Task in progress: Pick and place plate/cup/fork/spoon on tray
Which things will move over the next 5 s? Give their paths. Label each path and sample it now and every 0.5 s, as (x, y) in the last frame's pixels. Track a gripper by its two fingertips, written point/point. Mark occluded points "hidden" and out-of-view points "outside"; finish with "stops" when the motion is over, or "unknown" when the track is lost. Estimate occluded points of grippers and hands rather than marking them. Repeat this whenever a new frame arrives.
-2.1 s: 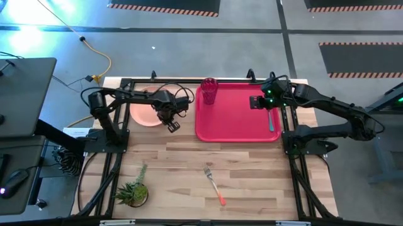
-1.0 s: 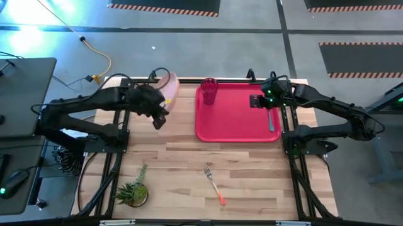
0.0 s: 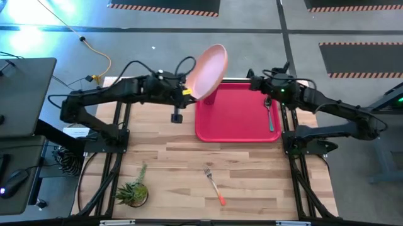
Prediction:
pink plate: (207, 72) (220, 93) (222, 114) (220, 128) (220, 126) (220, 126) (220, 125) (223, 127) (230, 122) (242, 116) (241, 112)
robot's left gripper: (197, 100)/(197, 100) (205, 112)/(204, 113) (198, 129)/(198, 129) (195, 138)/(195, 138) (195, 137)/(195, 138) (195, 137)/(195, 137) (197, 137)/(196, 137) (199, 135)/(196, 137) (197, 131)/(193, 135) (196, 122)/(193, 127) (195, 114)/(193, 120)
robot's right gripper: (251, 77)/(253, 77) (265, 73)/(266, 73) (260, 89)/(262, 90) (250, 109)/(252, 109) (244, 120)/(247, 120) (243, 123)/(245, 124) (244, 123)/(244, 123) (245, 123)/(245, 123) (254, 118)/(254, 118) (264, 110)/(264, 110) (262, 108)/(262, 108)

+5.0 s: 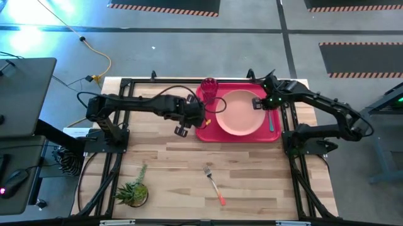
robot's left gripper: (195, 114)/(193, 120) (194, 111)/(193, 117) (197, 110)/(195, 115) (196, 107)/(195, 112) (196, 107)/(195, 112) (196, 107)/(195, 112) (195, 106)/(194, 111) (183, 106)/(183, 112) (175, 118)/(175, 123) (174, 119)/(174, 125) (172, 120)/(172, 126)
robot's right gripper: (262, 108)/(262, 108) (259, 110)/(259, 110) (259, 112)/(259, 112) (259, 112)/(259, 112) (259, 113)/(259, 113) (258, 113)/(260, 113) (254, 105)/(256, 105) (239, 118)/(240, 118) (226, 116)/(226, 116) (215, 129)/(216, 129) (210, 159)/(211, 158)

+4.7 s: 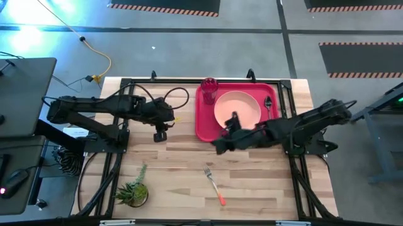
fork with orange handle: (215, 185) (215, 185) (215, 185) (215, 185) (215, 185) (215, 185) (217, 185) (219, 177) (217, 161) (227, 139) (240, 133)
robot's right gripper: (212, 142)/(212, 142) (213, 167)/(214, 167) (216, 177)/(217, 177) (210, 182)/(215, 181) (212, 181)/(216, 180) (213, 181)/(216, 180) (217, 178)/(217, 178) (216, 175)/(216, 175) (213, 161)/(214, 161) (225, 137)/(225, 137) (235, 118)/(235, 118)

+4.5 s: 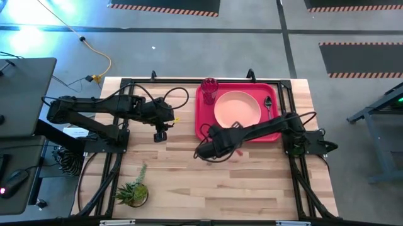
fork with orange handle: (227, 139) (240, 133) (254, 127) (268, 121) (266, 116) (265, 115) stops
robot's left gripper: (172, 120)/(173, 126) (172, 117)/(173, 123) (174, 114)/(175, 119) (177, 107)/(179, 112) (180, 98)/(182, 103) (179, 94)/(182, 100) stops
robot's right gripper: (225, 137)/(225, 137) (235, 118)/(235, 118) (264, 113)/(264, 113) (266, 118)/(267, 118) (267, 110)/(267, 110) (262, 110)/(262, 110) (261, 112)/(261, 112) (261, 113)/(261, 113) (261, 111)/(261, 111) (261, 110)/(263, 110) (262, 107)/(264, 107)

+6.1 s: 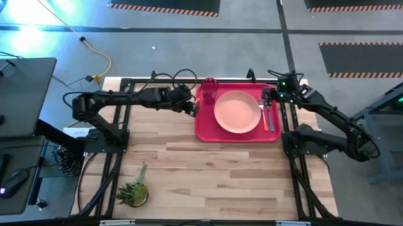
pink plate: (237, 112) (237, 112) (237, 112) (237, 112) (237, 112) (236, 112) (233, 113) (228, 114) (223, 115) (217, 116) (213, 115)
fork with orange handle: (263, 115) (263, 115) (263, 115) (263, 115) (263, 115) (262, 115) (259, 117) (254, 118) (249, 121) (244, 122) (240, 121)
red tray: (237, 112) (237, 112) (237, 112) (237, 112) (237, 112) (236, 113) (233, 113) (228, 115) (222, 116) (216, 116) (212, 116)
translucent magenta cup: (209, 91) (209, 91) (209, 91) (209, 91) (209, 91) (208, 91) (206, 91) (201, 91) (195, 92) (190, 92) (186, 91)
spoon with teal handle: (269, 114) (269, 114) (269, 114) (269, 114) (269, 114) (268, 114) (266, 116) (261, 118) (256, 120) (251, 121) (247, 120)
robot's left gripper: (189, 105)/(193, 107) (189, 113)/(194, 114) (193, 118)/(197, 119) (192, 114)/(197, 115) (194, 117)/(199, 118) (194, 117)/(198, 118) (191, 118)/(193, 119) (186, 118)/(188, 119) (179, 118)/(182, 118) (175, 119)/(177, 119) (173, 118)/(175, 118)
robot's right gripper: (266, 94)/(268, 94) (266, 94)/(268, 94) (266, 94)/(268, 94) (266, 94)/(268, 94) (266, 94)/(268, 94) (266, 94)/(268, 94) (266, 94)/(268, 94) (266, 94)/(268, 94) (266, 94)/(268, 94) (265, 95)/(266, 96) (264, 108)/(266, 109)

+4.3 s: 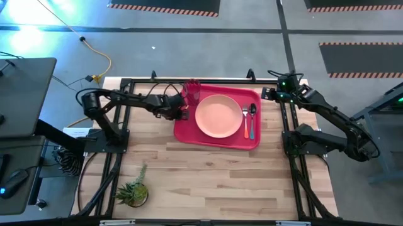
pink plate: (219, 116) (215, 115) (211, 115) (209, 114) (210, 114) (210, 113) (210, 110) stops
fork with orange handle: (246, 122) (242, 121) (238, 121) (236, 121) (237, 120) (237, 118) (237, 114) stops
red tray: (218, 117) (214, 116) (210, 115) (209, 115) (209, 115) (209, 114) (210, 111) stops
translucent magenta cup: (192, 92) (188, 91) (184, 91) (182, 90) stops
spoon with teal handle: (253, 121) (248, 121) (244, 120) (243, 120) (243, 120) (243, 118) (244, 113) stops
robot's left gripper: (176, 118)/(178, 119) (174, 119)/(176, 119) (167, 115)/(170, 116) (169, 115)/(171, 115) (169, 115)/(171, 115) (169, 115)/(171, 115) (170, 115)/(172, 115) (170, 114)/(172, 115) (168, 115)/(173, 115) stops
robot's right gripper: (266, 94)/(268, 94) (264, 103)/(266, 104) (261, 112)/(263, 112) (254, 118)/(256, 119) (249, 122)/(251, 122) (248, 123)/(250, 123) (248, 116)/(251, 116) (248, 114)/(250, 114) stops

